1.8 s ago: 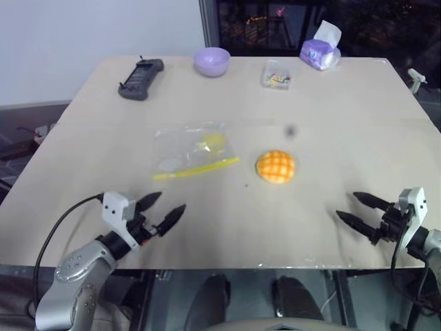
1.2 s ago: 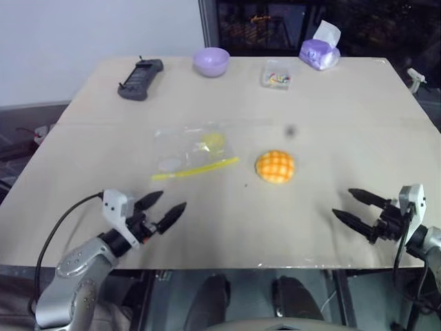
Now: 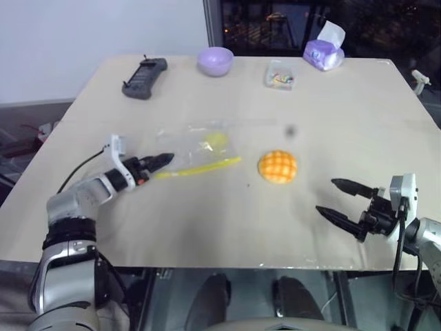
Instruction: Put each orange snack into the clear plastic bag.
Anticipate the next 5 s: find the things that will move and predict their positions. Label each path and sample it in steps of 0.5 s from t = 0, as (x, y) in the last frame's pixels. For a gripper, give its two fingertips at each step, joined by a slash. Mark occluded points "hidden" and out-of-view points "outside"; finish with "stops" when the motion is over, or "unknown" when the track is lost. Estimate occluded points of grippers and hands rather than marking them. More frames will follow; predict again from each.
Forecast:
clear plastic bag with yellow zipper: (196, 150) (215, 149) (219, 151) (218, 155) (215, 159) (207, 164) (195, 168) (190, 169) (189, 168) (190, 169) (202, 163)
left gripper: (174, 154)/(172, 158) (190, 159)/(189, 161) (200, 161)/(199, 164) (201, 167)/(200, 169) (198, 173)/(197, 176) (201, 178)/(201, 180) (202, 180)/(201, 183) (203, 181)/(202, 184) (205, 183)/(204, 185) (207, 183)/(206, 186) (202, 181)/(202, 183)
right gripper: (316, 206)/(331, 180) (307, 199)/(324, 172) (275, 187)/(287, 168) (254, 178)/(259, 168) (247, 170)/(249, 168) (237, 165)/(238, 162) (226, 167)/(227, 163) (219, 174)/(222, 160) (214, 181)/(222, 150) (214, 156)/(217, 147) (220, 150)/(221, 147)

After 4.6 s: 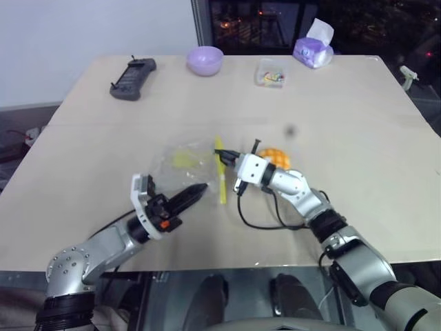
clear plastic bag with yellow zipper: (191, 169) (205, 162) (223, 134) (229, 130) (235, 126) (234, 124) (234, 124) (226, 125) (227, 123) (236, 127) (237, 127)
left gripper: (207, 183)/(207, 186) (201, 181)/(201, 183) (192, 145)/(192, 148) (207, 138)/(211, 147) (222, 131)/(230, 145) (222, 128)/(234, 143) (227, 131)/(231, 137) (223, 138)/(225, 141) (216, 135)/(217, 138) (218, 137)/(219, 140) (218, 138)/(220, 142)
right gripper: (214, 152)/(215, 149) (221, 150)/(223, 147) (249, 121)/(251, 117) (251, 117)/(253, 114) (253, 113)/(256, 110) (248, 112)/(251, 110) (248, 111)/(251, 108) (238, 136)/(250, 118) (255, 135)/(266, 125) (258, 136)/(261, 132) (265, 156)/(281, 143)

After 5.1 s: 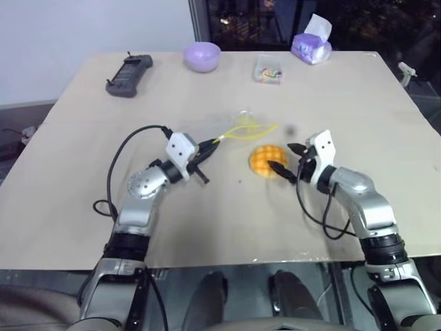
clear plastic bag with yellow zipper: (236, 127) (240, 128) (239, 130) (237, 132) (238, 132) (242, 130) (243, 131) (243, 131) (245, 132) (248, 133) (248, 136)
round orange bun: (269, 161) (269, 161) (269, 161) (269, 161) (268, 162) (265, 162) (260, 160) (294, 159) (278, 148) (268, 140) (263, 138)
left gripper: (218, 139)/(220, 142) (223, 140)/(224, 143) (225, 141)/(227, 145) (229, 143)/(231, 147) (230, 144)/(232, 147) (228, 143)/(230, 146) (228, 143)/(230, 146) (229, 145)/(231, 148) (233, 146)/(235, 150) (244, 152)/(246, 155) (254, 155)/(255, 159)
right gripper: (267, 161)/(287, 145) (254, 141)/(269, 131) (253, 139)/(262, 131) (245, 142)/(260, 126) (248, 151)/(267, 132) (264, 170)/(283, 153) (265, 164)/(273, 158) (300, 163)/(309, 157) (285, 151)/(292, 145) (274, 143)/(282, 138) (268, 140)/(275, 135)

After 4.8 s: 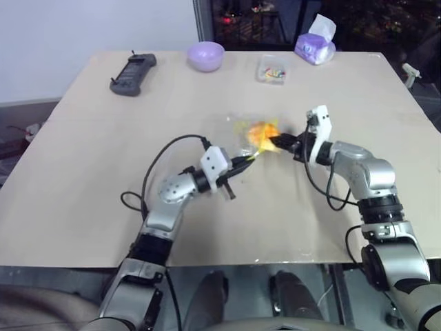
clear plastic bag with yellow zipper: (247, 134) (251, 138) (255, 141) (256, 141) (257, 143) (257, 143) (271, 128) (277, 130) (277, 137) (275, 139) (273, 139)
round orange bun: (264, 137) (261, 140) (259, 143) (256, 144) (256, 145) (256, 145) (275, 138) (275, 142) (270, 148) stops
left gripper: (253, 156)/(254, 159) (255, 154)/(256, 158) (257, 153)/(259, 157) (250, 146)/(252, 150) (249, 149)/(250, 153) (248, 150)/(249, 154) (248, 116)/(250, 120) (251, 106)/(253, 111) (254, 114)/(256, 118) (253, 118)/(254, 122) (250, 118)/(251, 122)
right gripper: (269, 139)/(277, 134) (265, 143)/(273, 137) (260, 147)/(269, 139) (300, 161)/(313, 148) (293, 157)/(305, 138) (295, 150)/(299, 143) (317, 115)/(322, 107) (312, 110)/(320, 93) (275, 124)/(281, 103) (252, 127)/(256, 106) (250, 124)/(252, 110)

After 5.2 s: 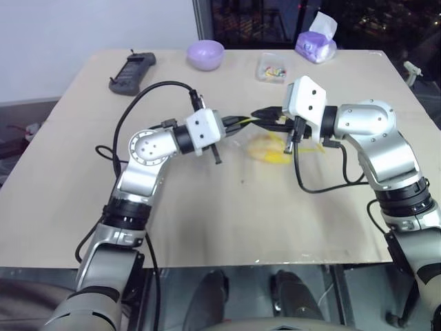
clear plastic bag with yellow zipper: (273, 139) (273, 139) (267, 138) (266, 138) (266, 138) (266, 138) (266, 138) (265, 138) (262, 137) (254, 129) (253, 126)
round orange bun: (268, 148) (268, 148) (269, 148) (268, 148) (268, 148) (268, 147) (269, 147) (268, 147) (267, 146) (260, 142) (259, 139)
left gripper: (249, 117)/(250, 121) (249, 118)/(250, 123) (249, 118)/(250, 123) (249, 118)/(250, 122) (249, 118)/(250, 122) (249, 118)/(250, 122) (249, 117)/(250, 121) (247, 115)/(248, 119) (242, 110)/(243, 114) (226, 97)/(228, 101) (222, 94)/(224, 98)
right gripper: (251, 121)/(251, 114) (251, 121)/(252, 114) (252, 128)/(254, 109) (253, 121)/(254, 115) (252, 125)/(254, 112) (251, 123)/(252, 112) (251, 121)/(251, 113) (252, 120)/(252, 113) (256, 120)/(256, 114) (271, 118)/(272, 113) (294, 117)/(296, 112)

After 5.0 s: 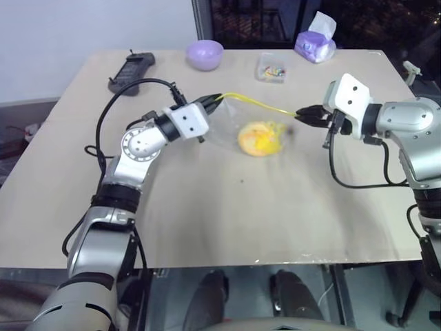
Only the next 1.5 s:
clear plastic bag with yellow zipper: (253, 126) (255, 125) (255, 87) (257, 157)
round orange bun: (259, 139) (261, 138) (266, 97) (266, 150)
left gripper: (222, 94)/(224, 98) (224, 94)/(226, 99) (221, 60)/(224, 64) (223, 159)/(233, 180)
right gripper: (294, 117)/(296, 112) (300, 118)/(301, 112) (304, 67)/(307, 61) (304, 174)/(309, 160)

